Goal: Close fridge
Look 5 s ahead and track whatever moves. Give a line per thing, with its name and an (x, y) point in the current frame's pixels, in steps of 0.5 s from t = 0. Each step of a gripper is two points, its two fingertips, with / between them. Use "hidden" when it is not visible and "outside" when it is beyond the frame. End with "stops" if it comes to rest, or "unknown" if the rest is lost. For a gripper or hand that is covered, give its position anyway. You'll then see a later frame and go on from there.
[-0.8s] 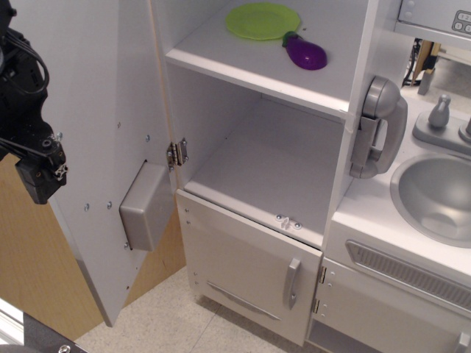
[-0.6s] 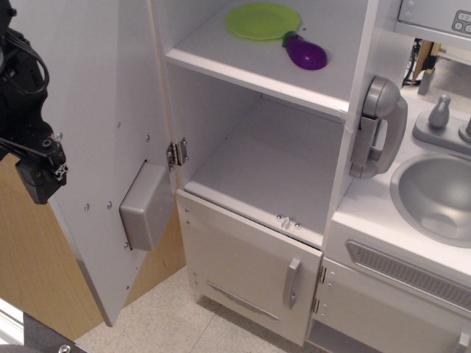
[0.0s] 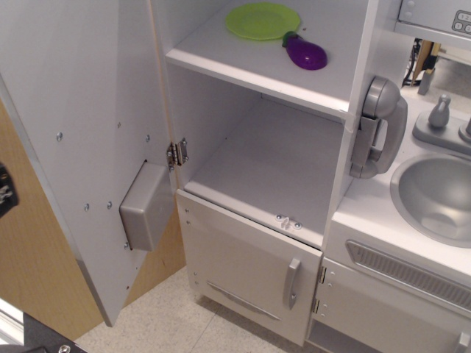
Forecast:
white upper fridge door: (102, 125) (103, 125) (108, 125) (114, 125) (150, 127) (193, 129) (227, 124) (248, 116) (254, 111) (256, 109) (258, 108)
black robot gripper: (0, 235)/(0, 202) outside outside (34, 128)/(0, 101) (86, 124)/(44, 102) (152, 120)/(100, 103) (195, 99)/(142, 86) (218, 79)/(165, 69) (225, 67)/(173, 58) (229, 61)/(176, 53) (230, 59)/(177, 52)

